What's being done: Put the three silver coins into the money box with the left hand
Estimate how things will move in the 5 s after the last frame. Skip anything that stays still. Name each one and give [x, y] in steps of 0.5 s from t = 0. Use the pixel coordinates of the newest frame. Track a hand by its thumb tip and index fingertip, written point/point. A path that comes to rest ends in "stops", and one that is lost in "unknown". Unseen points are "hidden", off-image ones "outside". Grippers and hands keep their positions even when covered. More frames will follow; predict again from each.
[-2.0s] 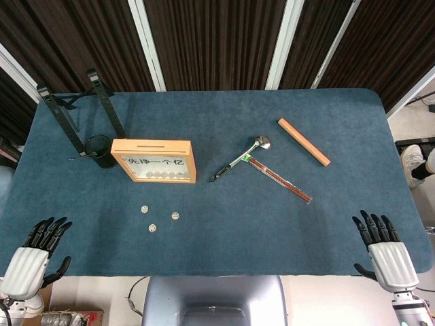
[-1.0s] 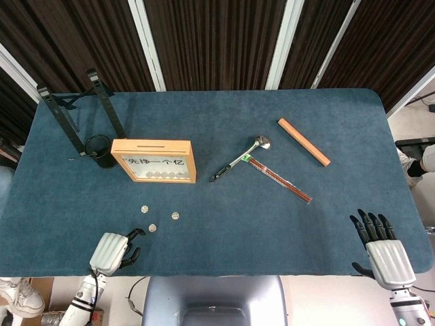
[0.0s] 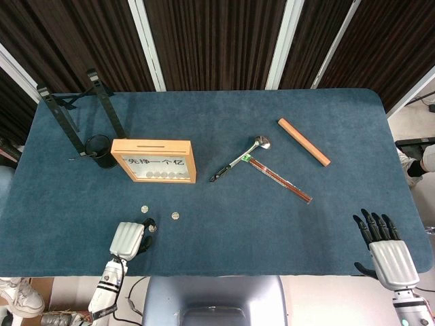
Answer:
silver coin: [152, 228] [152, 228] [151, 230] [149, 229] [149, 227] [136, 204] [136, 160] [153, 140] [152, 144] [154, 146] [154, 147]
left robot hand: [150, 237]/[154, 225] [151, 235]/[154, 226] [151, 234]/[152, 225] [149, 232]/[151, 225] [149, 229]/[149, 223] [136, 205]/[136, 201] [135, 162]/[135, 157] [153, 142]/[153, 137] [152, 145]/[152, 141] [154, 147]/[154, 143] [154, 148]/[154, 143]
right robot hand: [355, 264]/[354, 216] [357, 264]/[356, 216] [357, 264]/[355, 216] [356, 264]/[355, 216] [356, 264]/[355, 216] [358, 261]/[358, 213] [364, 256]/[368, 208] [370, 255]/[377, 206] stops

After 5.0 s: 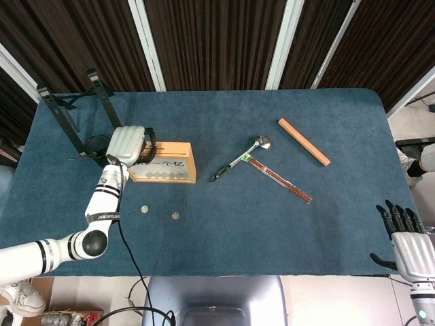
silver coin: [154, 147] [155, 147] [156, 156] [157, 174] stops
left robot hand: [154, 148]/[154, 143] [155, 148]/[154, 143] [155, 148]/[155, 143] [153, 151]/[156, 143] [145, 171]/[150, 157] [127, 216]/[131, 202] [135, 218]/[139, 206] [141, 217]/[144, 207] [143, 216]/[145, 206] stops
right robot hand: [370, 255]/[377, 206] [370, 255]/[377, 206] [370, 255]/[377, 206] [370, 255]/[376, 207] [366, 256]/[370, 208] [360, 258]/[362, 210] stops

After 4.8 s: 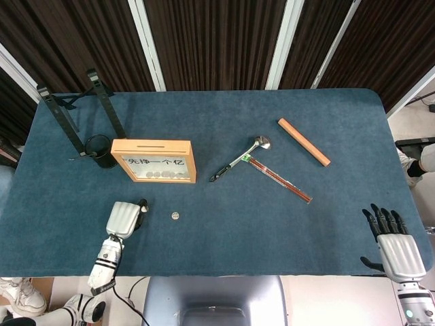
silver coin: [144, 209] [144, 209] [143, 209] [143, 209] [143, 208] [132, 191] [131, 157] [140, 142] [145, 143] [147, 145] [146, 163]
left robot hand: [142, 213]/[146, 206] [143, 212]/[145, 206] [142, 212]/[144, 206] [142, 211]/[143, 205] [143, 210]/[143, 205] [132, 193]/[133, 188] [131, 159]/[131, 154] [139, 144]/[140, 139] [145, 145]/[145, 141] [146, 146]/[147, 141] [146, 146]/[149, 137]
right robot hand: [361, 257]/[363, 210] [361, 257]/[363, 210] [362, 257]/[364, 210] [362, 257]/[364, 210] [362, 257]/[364, 210] [361, 257]/[363, 209] [363, 256]/[366, 208] [366, 255]/[370, 207] stops

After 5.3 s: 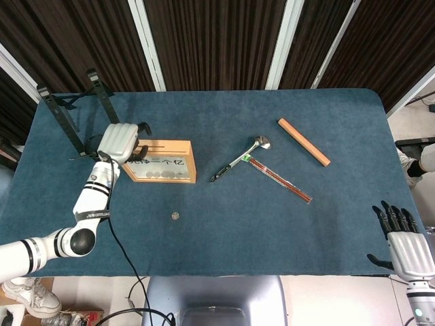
left robot hand: [145, 147]/[150, 134] [150, 162]/[157, 143] [160, 228]/[167, 212] [177, 232]/[184, 218] [174, 225]/[179, 213] [171, 225]/[177, 215] [172, 225]/[177, 214] [173, 224]/[177, 213] [172, 222]/[177, 213] stops

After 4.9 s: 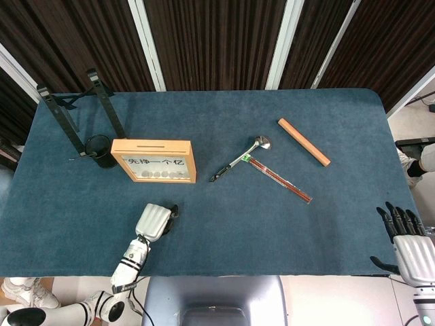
silver coin: [175, 216] [172, 217] [171, 216] [169, 214] [153, 196] [131, 161] [148, 140] [151, 142] [153, 144] [153, 151] [151, 173]
left robot hand: [173, 219]/[176, 213] [171, 219]/[174, 213] [170, 218]/[172, 213] [168, 216]/[170, 210] [152, 197]/[153, 193] [130, 163]/[131, 158] [148, 141]/[148, 137] [151, 144]/[151, 140] [153, 146]/[153, 142] [152, 146]/[153, 141] [145, 151]/[149, 137]

